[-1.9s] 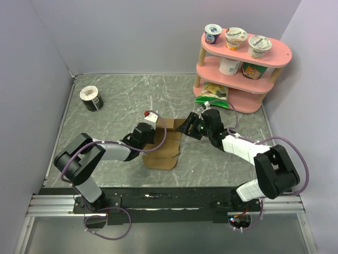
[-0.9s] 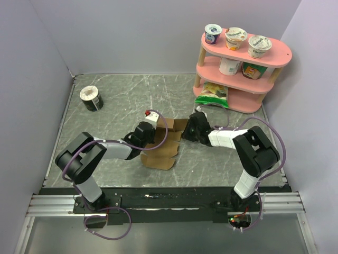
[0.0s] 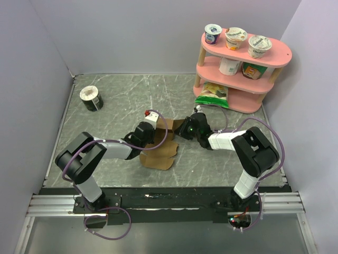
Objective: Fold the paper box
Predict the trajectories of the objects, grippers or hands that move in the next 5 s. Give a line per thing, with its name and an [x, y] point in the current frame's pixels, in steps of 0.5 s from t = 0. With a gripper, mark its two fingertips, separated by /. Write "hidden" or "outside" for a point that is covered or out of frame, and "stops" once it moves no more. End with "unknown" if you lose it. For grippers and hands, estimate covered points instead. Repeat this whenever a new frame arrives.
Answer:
brown cardboard box: [161, 143] [160, 143] [160, 143] [160, 142] [160, 142] [160, 140] [161, 140] [160, 139] [156, 140] [154, 140] [154, 139]
robot's right gripper: [174, 132]/[176, 132] [171, 134]/[172, 135] [169, 134]/[170, 134] [168, 133]/[169, 133] [168, 136]/[174, 139] [183, 140]/[196, 139] [195, 110]/[206, 111] [185, 126]/[195, 127] [173, 132]/[182, 134] [167, 134]/[181, 134] [163, 138]/[176, 134]

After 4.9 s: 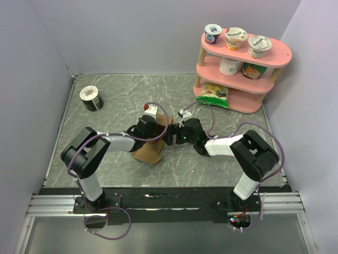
brown cardboard box: [153, 139] [157, 141] [157, 142] [159, 141] [160, 139] [162, 137] [159, 134] [157, 134] [155, 136] stops
robot's left gripper: [150, 128]/[151, 128] [151, 130]/[153, 130] [149, 129]/[158, 132] [151, 130]/[162, 134] [166, 149]/[172, 151] [171, 151]/[175, 152] [168, 149]/[173, 151] [170, 149]/[174, 150] [170, 151]/[173, 152] stops
robot's right gripper: [163, 138]/[176, 134] [167, 139]/[179, 136] [172, 142]/[185, 140] [179, 142]/[188, 141] [183, 140]/[185, 140] [184, 132]/[185, 132] [181, 128]/[181, 128] [177, 127]/[178, 127] [163, 130]/[172, 132] [176, 128]/[186, 131] [188, 119]/[198, 120]

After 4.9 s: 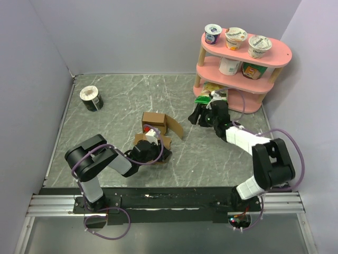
brown cardboard box: [156, 136] [152, 137] [146, 142] stops
robot's left gripper: [168, 151]/[171, 152] [168, 151]/[171, 152] [169, 151]/[171, 152] [166, 145]/[173, 148] [141, 123]/[157, 125] [146, 134]/[159, 135] [152, 150]/[157, 150] [159, 147]/[161, 147] [159, 147]/[161, 147] [156, 150]/[158, 150] [156, 151]/[158, 151]
robot's right gripper: [188, 118]/[198, 120] [171, 133]/[180, 131] [164, 133]/[174, 130] [172, 136]/[185, 134] [174, 128]/[187, 125] [166, 127]/[176, 122] [168, 133]/[173, 130] [169, 133]/[170, 132] [163, 137]/[164, 137] [163, 133]/[175, 128] [170, 120]/[182, 118]

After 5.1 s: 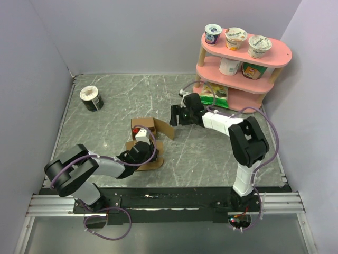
brown cardboard box: [146, 143] [144, 144] [144, 144] [145, 144] [145, 144] [154, 146] [163, 150] [169, 157] [171, 160] stops
robot's left gripper: [156, 151]/[158, 151] [156, 151]/[158, 151] [156, 151]/[158, 151] [157, 151]/[159, 151] [157, 152]/[159, 153] [147, 147]/[162, 149] [134, 131]/[151, 132] [140, 137]/[155, 139] [141, 141]/[155, 142] [147, 143]/[157, 144] [147, 144]/[156, 145]
robot's right gripper: [170, 123]/[181, 122] [158, 138]/[167, 134] [151, 144]/[161, 136] [148, 135]/[159, 127] [151, 132]/[157, 129] [154, 130]/[155, 130] [163, 134]/[165, 133] [168, 140]/[169, 140] [167, 144]/[168, 143] [166, 144]/[168, 143] [163, 140]/[168, 138]

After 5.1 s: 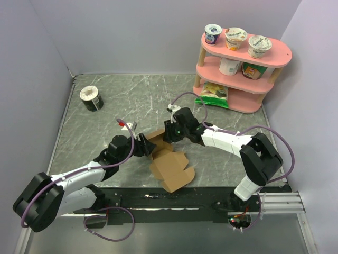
brown cardboard box: [169, 160] [168, 161] [169, 158] [172, 154] [172, 154] [172, 154] [172, 151] [171, 146] [171, 141] [169, 140] [168, 138]
robot's left gripper: [147, 144]/[156, 145] [146, 143]/[155, 144] [145, 145]/[155, 145] [142, 142]/[156, 141] [145, 132]/[162, 134] [148, 137]/[163, 143] [144, 139]/[153, 141] [138, 150]/[146, 149] [146, 150]/[153, 147] [146, 151]/[153, 147] [143, 152]/[155, 145]
robot's right gripper: [163, 139]/[168, 138] [165, 140]/[165, 140] [163, 140]/[168, 138] [164, 139]/[179, 134] [182, 153]/[197, 151] [187, 151]/[202, 151] [189, 152]/[204, 152] [192, 139]/[207, 139] [175, 156]/[190, 152] [171, 148]/[183, 147] [175, 145]/[179, 145]

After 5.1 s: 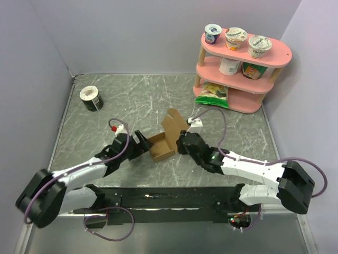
brown cardboard box: [168, 138] [163, 139] [160, 141] [162, 141] [166, 142] [168, 141] [168, 141] [167, 141] [166, 143] stops
robot's left gripper: [140, 150]/[152, 144] [138, 130]/[151, 130] [141, 124]/[152, 128] [143, 126]/[150, 128] [149, 132]/[151, 133] [151, 132]/[153, 133] [152, 132]/[154, 133] [155, 135]/[156, 135] [156, 137]/[156, 137] [154, 140]/[155, 140] [154, 142]/[154, 143]
robot's right gripper: [177, 141]/[180, 141] [175, 138]/[176, 137] [172, 133]/[173, 132] [173, 133]/[174, 131] [175, 135]/[182, 130] [179, 136]/[187, 132] [183, 136]/[183, 135] [181, 135]/[181, 135] [181, 134]/[181, 134] [178, 137]/[178, 137] [177, 137]/[177, 137]

